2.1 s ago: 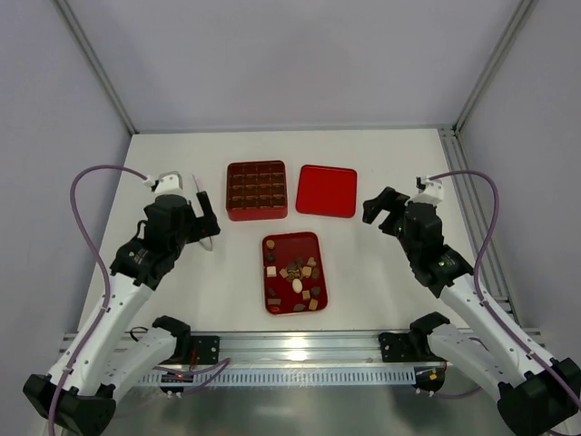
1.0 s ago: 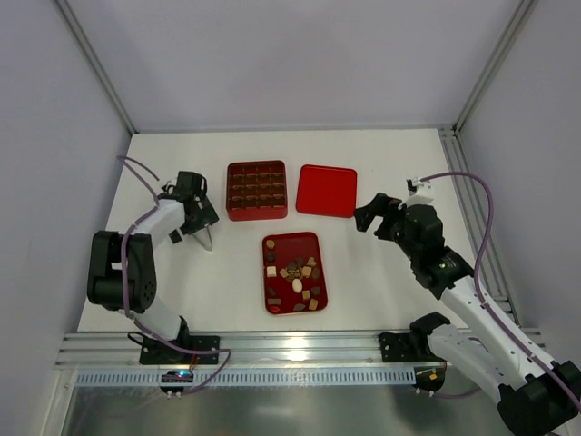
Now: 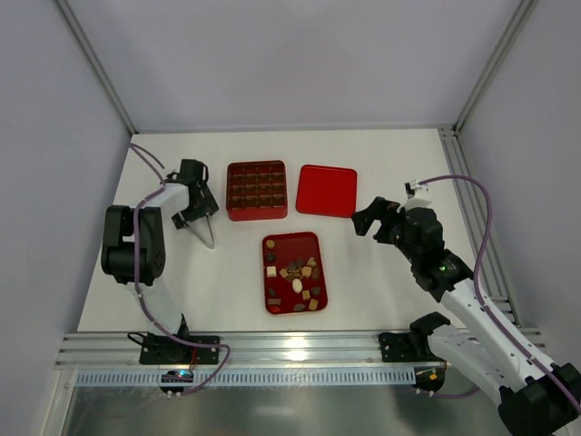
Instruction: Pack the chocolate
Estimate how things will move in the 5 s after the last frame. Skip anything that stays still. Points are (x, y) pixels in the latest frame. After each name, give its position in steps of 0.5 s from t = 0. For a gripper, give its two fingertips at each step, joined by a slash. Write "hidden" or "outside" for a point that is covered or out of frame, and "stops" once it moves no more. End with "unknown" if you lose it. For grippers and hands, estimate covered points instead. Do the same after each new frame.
metal tongs: (192, 210) (193, 209) (193, 210) (195, 214) (193, 211) (199, 210) (240, 238) (264, 266) (264, 278) (266, 282) (265, 285)
robot's left gripper: (186, 225)/(209, 214) (189, 225)/(210, 214) (188, 228)/(210, 216) (193, 227)/(208, 219) (184, 214)/(200, 207) (188, 218)/(206, 213) (228, 238)/(245, 239) (253, 268)/(268, 274) (256, 277)/(270, 283) (257, 283)/(269, 289) (255, 287)/(267, 293)

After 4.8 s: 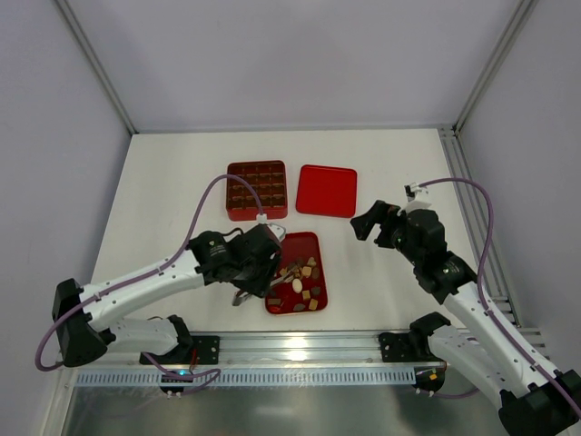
metal tongs: (265, 284) (264, 286) (262, 286) (263, 282) (262, 281) (263, 282) (264, 283) (264, 283) (262, 279) (258, 259) (249, 201)
tan square chocolate: (283, 272) (283, 272) (281, 271) (279, 270) (279, 270) (279, 270) (284, 270) (283, 270) (282, 266) (281, 260) hidden
robot's left gripper: (255, 286)/(268, 292) (255, 288)/(267, 293) (256, 289)/(266, 293) (259, 286)/(266, 289) (258, 285)/(265, 288) (259, 286)/(267, 290) (260, 286)/(269, 291) (262, 286)/(269, 290) (262, 283)/(268, 287) (260, 270)/(266, 274) (247, 209)/(254, 210)

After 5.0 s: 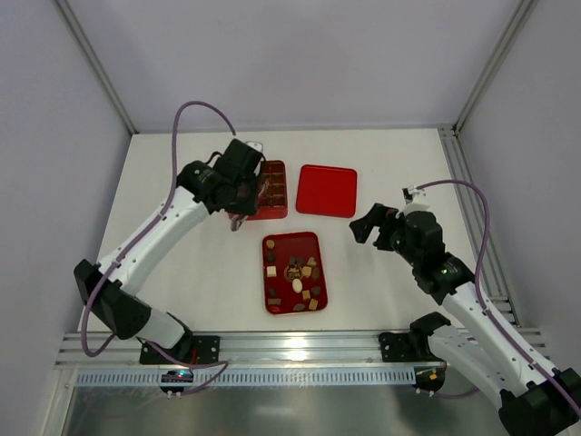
metal tongs: (250, 202) (234, 176) (232, 176) (231, 177) (250, 197) (270, 236) (276, 263) (276, 272) (276, 276) stops
robot's left gripper: (247, 209)/(254, 210) (234, 179)/(240, 179) (229, 179)/(236, 179) (228, 179)/(237, 179) (247, 198)/(256, 199) (269, 246)/(278, 250) (271, 267)/(280, 270) (268, 275)/(278, 279) (269, 277)/(279, 282) stops

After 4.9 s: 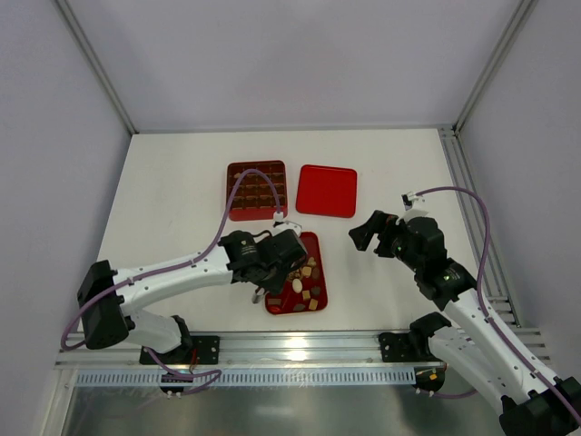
metal tongs: (276, 278) (277, 275) (274, 257) (256, 211) (243, 178) (245, 181) (245, 181) (265, 221) (282, 261) (286, 272) (286, 276)
robot's left gripper: (269, 281)/(279, 285) (270, 280)/(277, 283) (270, 258)/(277, 260) (248, 199)/(254, 199) (242, 183)/(247, 183) (243, 186)/(250, 186) (241, 185)/(251, 185) (259, 209)/(270, 212) (277, 263)/(287, 268) (280, 277)/(290, 282) (278, 277)/(289, 283)

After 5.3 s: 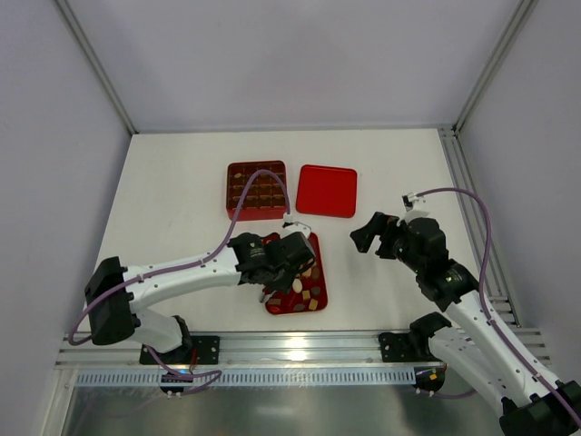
metal tongs: (286, 277) (286, 278) (286, 280) (285, 275) (282, 272) (290, 266) (294, 263) (295, 262) (295, 262) (293, 259) (289, 256)
robot's left gripper: (276, 279)/(287, 284) (277, 280)/(287, 285) (279, 282)/(286, 286) (278, 276)/(285, 279) (275, 274)/(283, 278) (280, 267)/(293, 273) (286, 266)/(298, 272) (289, 266)/(299, 271) (290, 266)/(299, 270) (289, 264)/(296, 267) (286, 262)/(292, 265)

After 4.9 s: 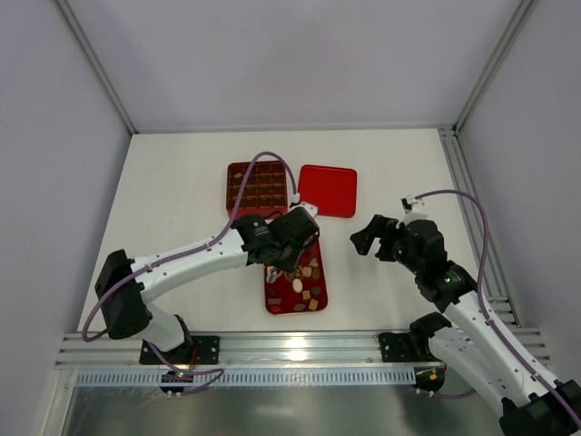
metal tongs: (290, 256) (287, 255) (274, 238) (256, 198) (251, 178) (253, 178) (254, 189) (253, 209) (254, 243) (256, 257) (257, 257)
robot's left gripper: (286, 262)/(293, 265) (283, 262)/(289, 265) (273, 251)/(279, 253) (252, 205)/(259, 205) (249, 184)/(255, 184) (252, 181)/(258, 181) (251, 178)/(262, 178) (249, 203)/(260, 204) (251, 255)/(262, 258) (250, 259)/(261, 261) (251, 261)/(263, 263)

